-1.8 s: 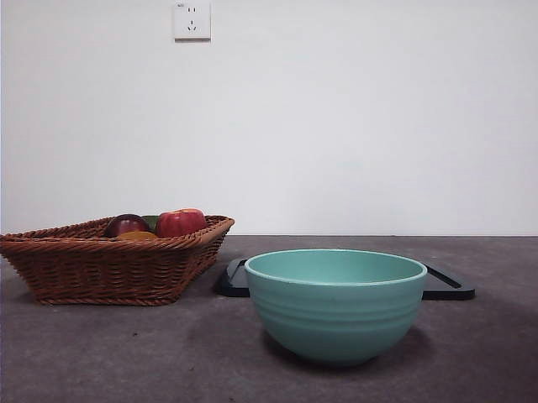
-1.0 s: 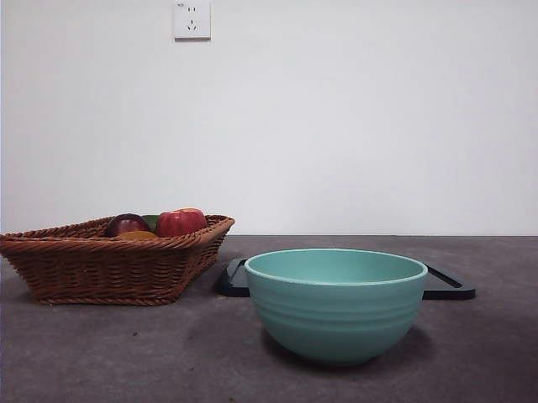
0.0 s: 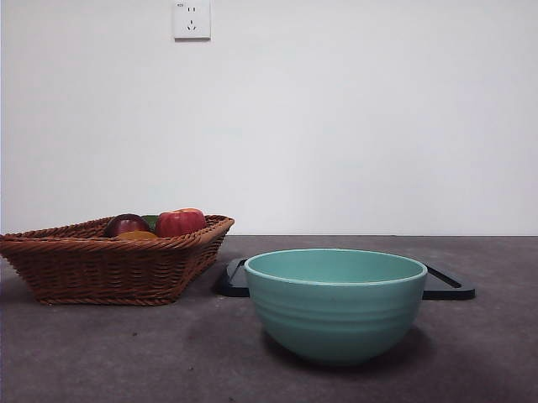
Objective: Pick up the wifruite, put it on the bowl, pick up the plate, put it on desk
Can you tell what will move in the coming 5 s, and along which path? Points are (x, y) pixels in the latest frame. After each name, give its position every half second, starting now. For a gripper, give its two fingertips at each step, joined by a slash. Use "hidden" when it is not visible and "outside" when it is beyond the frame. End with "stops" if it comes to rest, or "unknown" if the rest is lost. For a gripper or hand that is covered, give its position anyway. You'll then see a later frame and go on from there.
orange fruit: (135, 255) (135, 255) (135, 255) (135, 255) (135, 255) (135, 255) (135, 255) (134, 252) (136, 212) (190, 97) (284, 132)
left gripper: outside outside outside outside (52, 51)/(128, 23) (54, 125)/(140, 95) (95, 234)/(176, 224) (92, 268)/(171, 264) (109, 216)/(170, 216) (163, 108)/(235, 111) (253, 146)/(339, 150)

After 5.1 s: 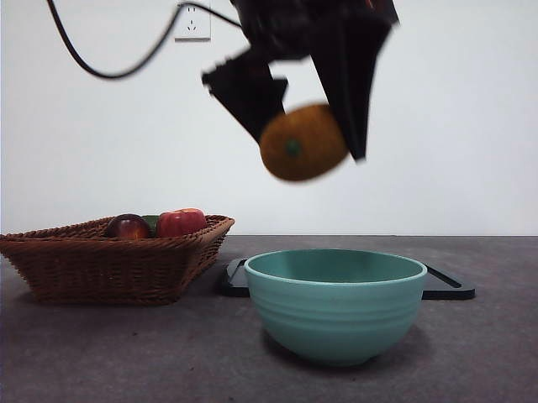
orange fruit: (303, 142) (330, 278) (339, 301) (344, 310) (344, 310) (344, 310) (344, 310) (344, 310) (343, 307) (339, 294) (328, 262)
teal bowl: (335, 304) (335, 304) (335, 304) (335, 304) (335, 304) (335, 304) (335, 304) (335, 304) (335, 301) (334, 289) (324, 258)
left gripper: (271, 156)/(360, 160) (296, 293)/(384, 301) (300, 306)/(389, 312) (305, 234)/(407, 229) (282, 29)/(391, 0) outside outside outside outside outside outside
right gripper: outside outside outside outside outside outside outside (427, 63)/(510, 128) (383, 239)/(458, 253) (383, 264)/(415, 271) (369, 253)/(377, 255)

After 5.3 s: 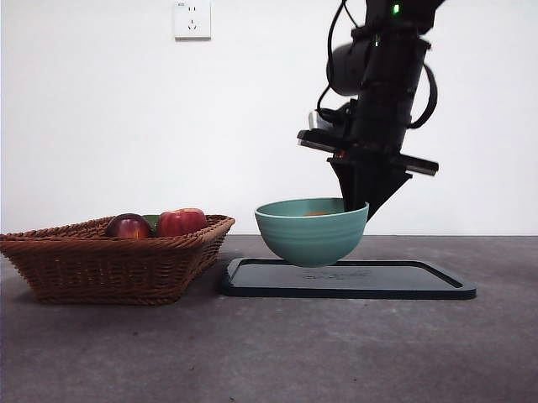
orange fruit: (317, 233) (324, 253) hidden hidden hidden hidden hidden hidden hidden hidden hidden
teal bowl: (312, 230) (323, 250) stops
left gripper: outside outside outside outside outside outside (174, 43)/(250, 19) (258, 130)/(335, 113) (283, 183)/(349, 178) (296, 228)/(355, 231) (300, 246)/(357, 249)
right gripper: (353, 223)/(361, 226) (360, 246)/(376, 252) (390, 178)/(439, 189) (438, 60)/(518, 70) outside outside outside outside outside outside outside

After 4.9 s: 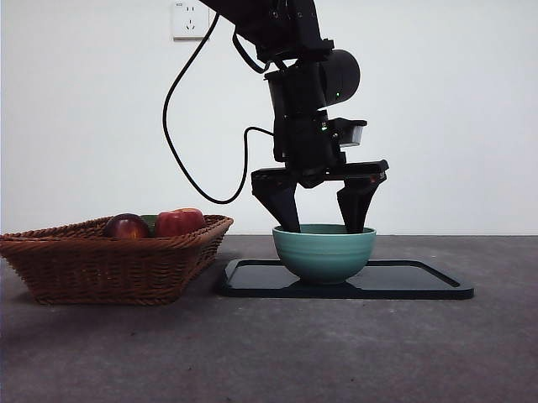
orange fruit: hidden hidden hidden (330, 204) (287, 111) (163, 6) (73, 52) (97, 146) (111, 216) (119, 252) (123, 256)
teal bowl: (324, 252) (333, 254) stops
left gripper: (298, 243)/(354, 248) (308, 255)/(366, 256) (309, 260)/(357, 262) (311, 210)/(358, 213) (266, 116)/(318, 118) (133, 5)/(199, 11) (41, 54)/(116, 59) (73, 152)/(139, 156) (93, 226)/(144, 231) (94, 261)/(149, 268) (87, 233)/(157, 240)

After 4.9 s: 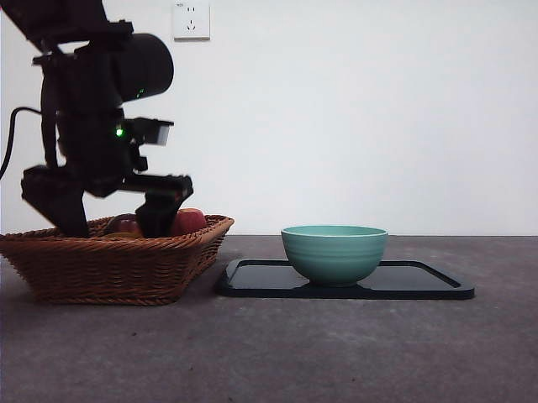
teal bowl: (335, 254) (335, 254) (335, 254) (335, 254) (335, 254) (335, 254) (335, 254) (337, 247) (348, 202) (357, 168) (347, 284)
left gripper: (87, 260)/(155, 269) (88, 131)/(165, 131) outside outside outside outside outside outside outside outside outside
right gripper: outside outside outside outside outside (356, 119)/(441, 144) (356, 224)/(422, 234) (379, 238)/(395, 243) (396, 190)/(403, 192) (418, 152)/(427, 155) (412, 269)/(421, 272)

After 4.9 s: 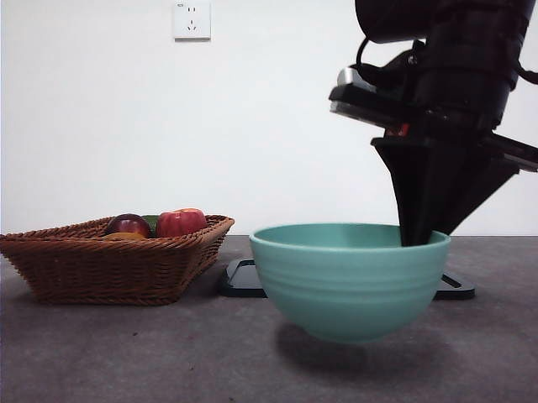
teal bowl: (349, 279) (342, 297) (336, 309) stops
right gripper: (414, 262)/(423, 264) (407, 287)/(417, 290) (389, 268)/(433, 274) (365, 208)/(465, 221) outside outside outside outside outside outside outside

